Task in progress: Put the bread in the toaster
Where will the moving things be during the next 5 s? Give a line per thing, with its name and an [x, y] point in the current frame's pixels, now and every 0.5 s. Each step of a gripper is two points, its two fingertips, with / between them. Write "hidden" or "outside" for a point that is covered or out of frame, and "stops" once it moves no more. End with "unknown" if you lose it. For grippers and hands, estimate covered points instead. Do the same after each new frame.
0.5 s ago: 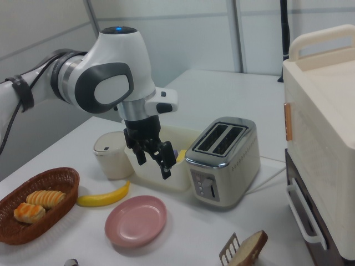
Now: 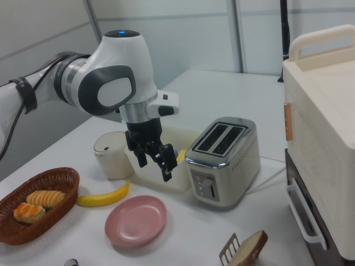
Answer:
slice of bread: [248, 255] [248, 255] [248, 255] [248, 255] [245, 253] [242, 251] [237, 246] [209, 208] [207, 164] [206, 121] [204, 112]
gripper: [168, 180]/[145, 167] [169, 179]/[147, 166] [204, 191]/[180, 175] [258, 246]/[228, 224] outside/[246, 245] [265, 254]/[241, 236] [243, 232]/[239, 229] [216, 195]/[213, 193] [215, 140]/[212, 139] [206, 108]/[203, 107] [199, 97]/[196, 96]

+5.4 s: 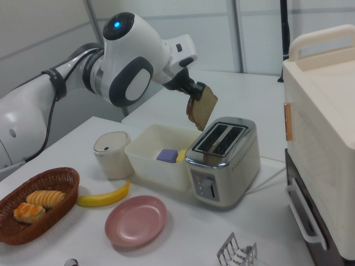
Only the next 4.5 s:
slice of bread: [202, 107] [208, 115] [211, 121] [210, 126] [209, 131] [209, 135] [210, 139] stops
gripper: [200, 98]/[197, 97] [208, 105]/[205, 104] [203, 107]/[201, 107] [207, 111]/[205, 110] [202, 123]/[200, 122] [206, 124]/[190, 122] [209, 121]/[186, 116] [183, 140]/[162, 129] [153, 165]/[131, 152] [150, 173]/[128, 159]

